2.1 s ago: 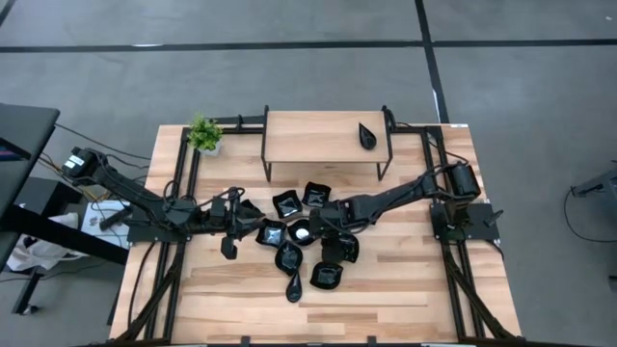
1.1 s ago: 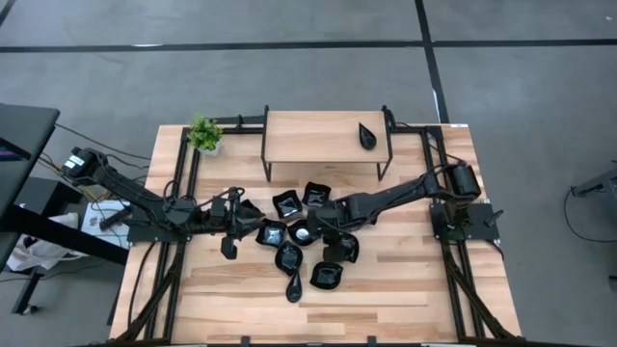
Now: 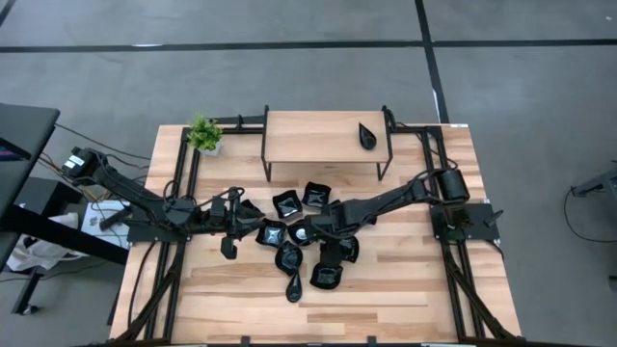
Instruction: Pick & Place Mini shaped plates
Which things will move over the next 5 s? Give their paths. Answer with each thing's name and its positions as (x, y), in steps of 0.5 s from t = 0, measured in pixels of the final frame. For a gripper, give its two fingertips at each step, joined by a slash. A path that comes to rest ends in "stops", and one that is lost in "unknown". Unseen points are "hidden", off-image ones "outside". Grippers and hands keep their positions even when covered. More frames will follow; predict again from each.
robot's left gripper: (264, 216)/(264, 223) (253, 217)/(253, 225) (239, 214)/(239, 221) stops
robot's right gripper: (322, 249)/(322, 237) (323, 248)/(324, 237) (322, 248)/(323, 237) (322, 246)/(322, 237) (321, 242)/(321, 238) (320, 239)/(320, 239) (322, 241)/(322, 240) (321, 244)/(319, 239) (319, 244)/(317, 240) (328, 231)/(327, 227) (327, 233)/(326, 228)

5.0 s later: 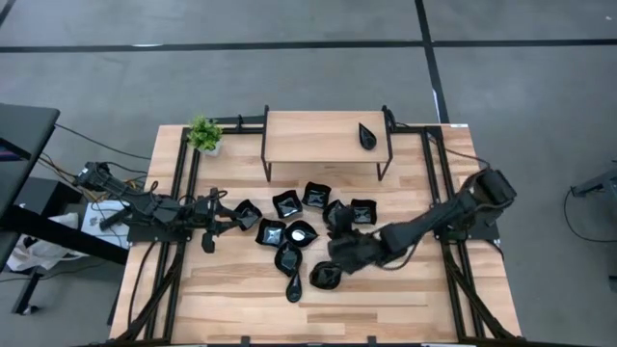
robot's right gripper: (327, 233)/(326, 228) (330, 238)/(329, 235) (325, 238)/(324, 235) (319, 241)/(316, 237) stops

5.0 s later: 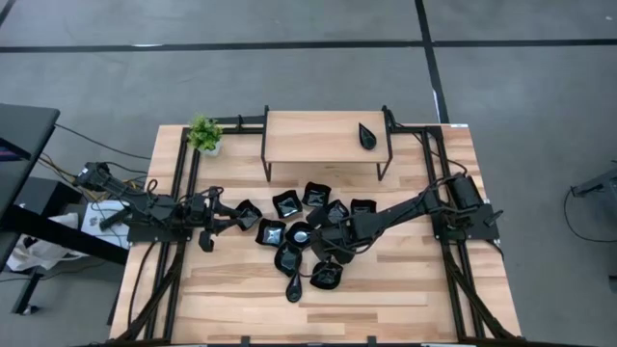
black teardrop-shaped mini plate: (304, 235) (305, 236) (305, 235) (306, 234) (308, 231) (318, 215) (333, 192) (348, 172) (361, 151) (370, 139) (371, 141)
robot's right gripper: (318, 236)/(317, 235) (317, 234)/(317, 234) (318, 233)/(318, 233) (319, 232)/(319, 232) (321, 229)/(321, 229) (331, 219)/(331, 219) (346, 198)/(346, 198) (364, 172)/(364, 172) (380, 147)/(380, 147) (384, 139)/(384, 139) (388, 140)/(388, 140)

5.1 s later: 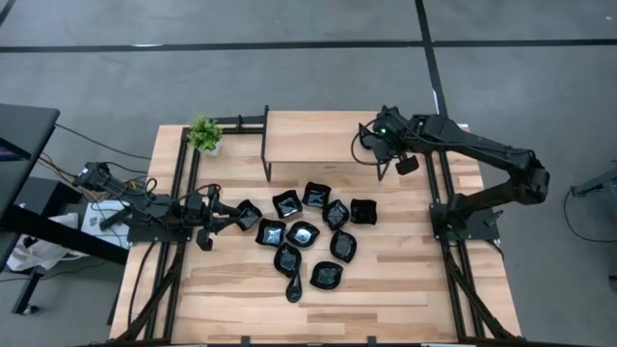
robot's right gripper: (388, 140)/(388, 140) (388, 140)/(388, 140) (388, 140)/(388, 140) (389, 138)/(389, 138) (389, 140)/(388, 139) (391, 138)/(390, 137) (390, 134)/(390, 132) (393, 128)/(393, 127) (387, 137)/(387, 137) (407, 117)/(408, 117) (412, 117)/(412, 117)

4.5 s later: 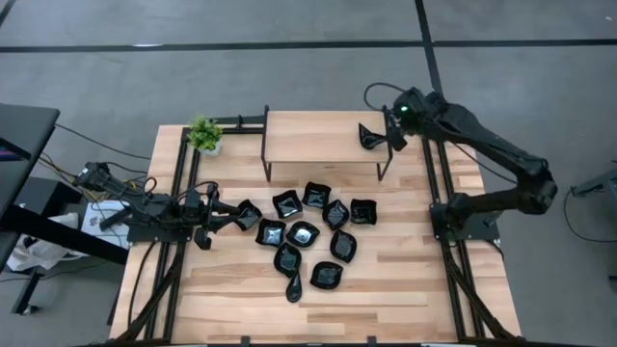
robot's right gripper: (407, 117)/(408, 117) (412, 117)/(412, 117) (409, 117)/(409, 117) (411, 109)/(411, 109) (409, 103)/(409, 103) (410, 97)/(410, 97) (411, 94)/(411, 94) (420, 97)/(420, 97) (405, 105)/(405, 105) (404, 97)/(404, 97) (399, 89)/(399, 89)

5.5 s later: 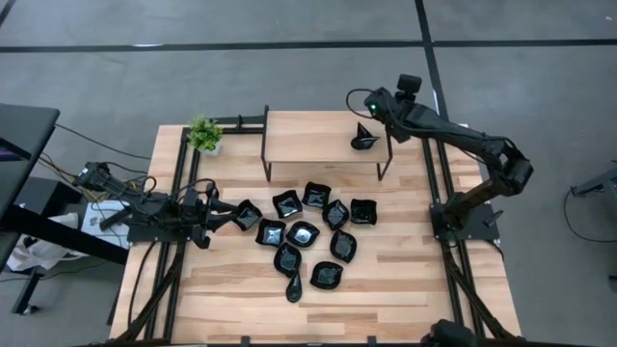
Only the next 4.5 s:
robot's right gripper: (405, 94)/(405, 94) (363, 126)/(363, 126) (355, 163)/(356, 155) (345, 164)/(346, 158) (351, 157)/(352, 152) (354, 157)/(354, 152) (351, 154)/(352, 149) (354, 151)/(355, 146) (360, 153)/(361, 149) (364, 152)/(365, 147)

